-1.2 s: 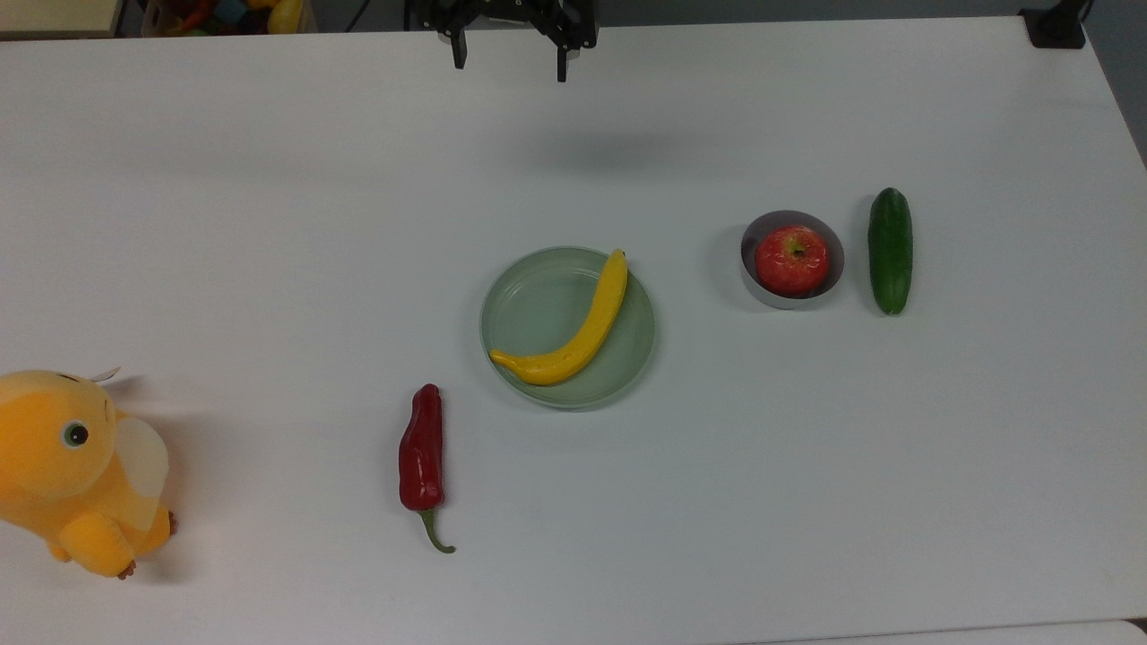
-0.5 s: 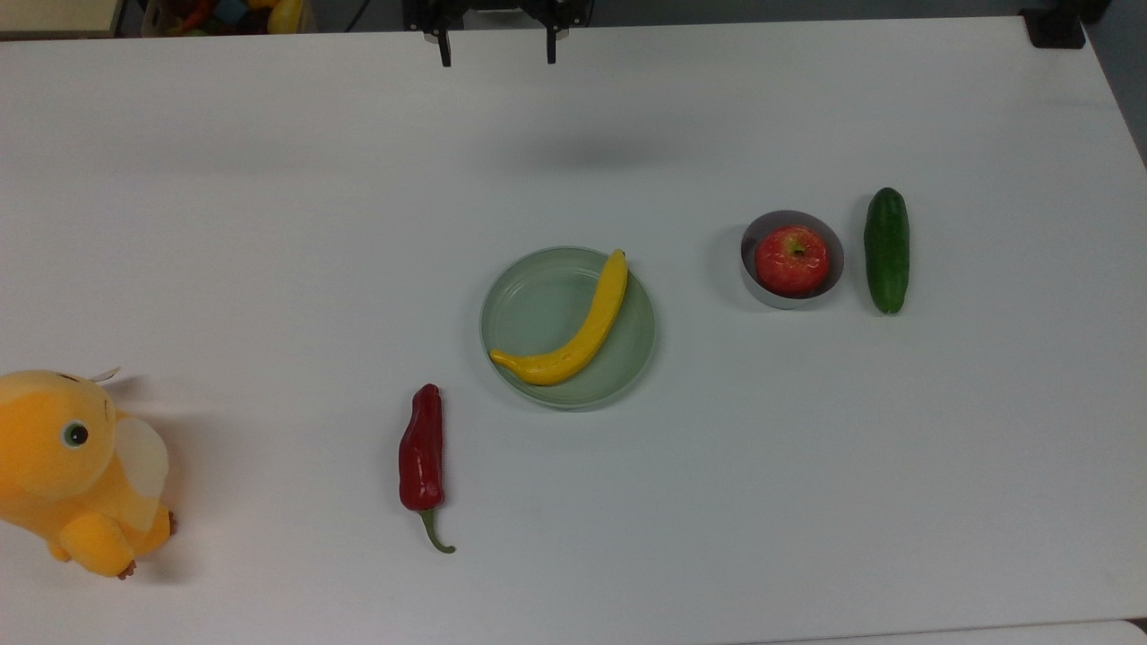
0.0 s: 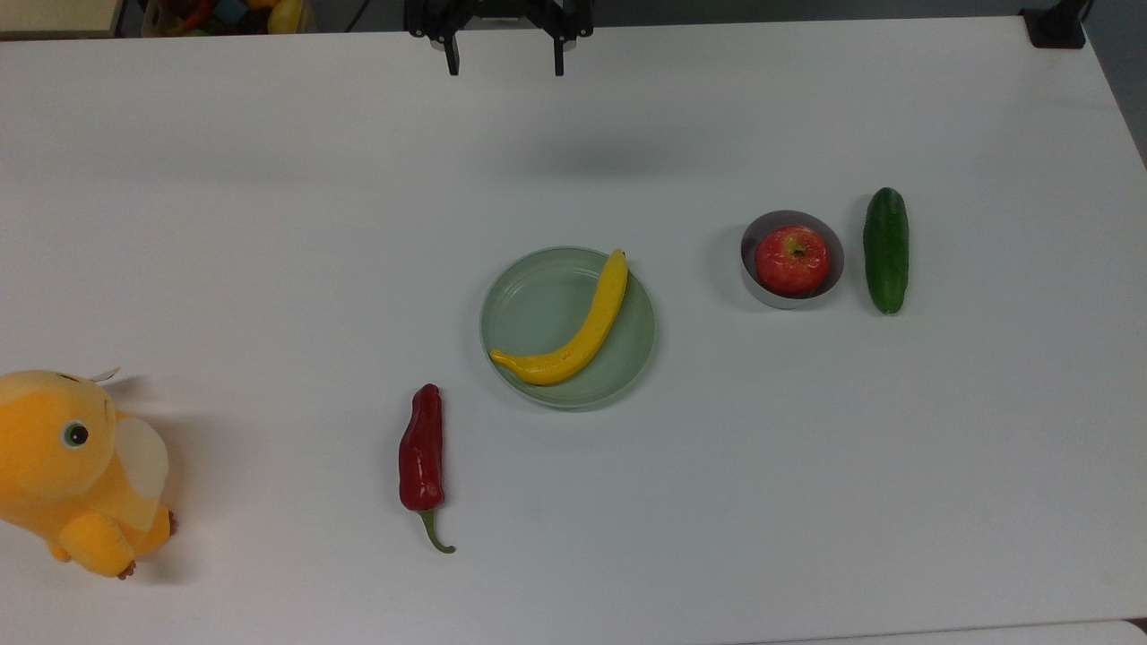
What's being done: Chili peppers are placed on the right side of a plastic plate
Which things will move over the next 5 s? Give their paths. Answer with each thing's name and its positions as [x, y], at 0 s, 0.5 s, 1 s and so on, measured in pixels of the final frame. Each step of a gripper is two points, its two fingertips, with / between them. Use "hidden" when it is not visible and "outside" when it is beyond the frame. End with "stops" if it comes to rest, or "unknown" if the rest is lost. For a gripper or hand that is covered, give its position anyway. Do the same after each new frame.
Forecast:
red chili pepper: [423, 459] [423, 459] [423, 459] [423, 459] [423, 459] [423, 459] [413, 463] [425, 408] [435, 356] [439, 337] [441, 335]
gripper: [459, 70]/[554, 70] [436, 162]/[532, 167] [397, 280]/[491, 288] [339, 356]/[427, 368] [355, 393]/[438, 402] [382, 421]/[460, 432] [398, 438]/[432, 442] [401, 398]/[434, 402] [423, 326]/[454, 329] [404, 304]/[475, 311] [388, 264]/[469, 275]

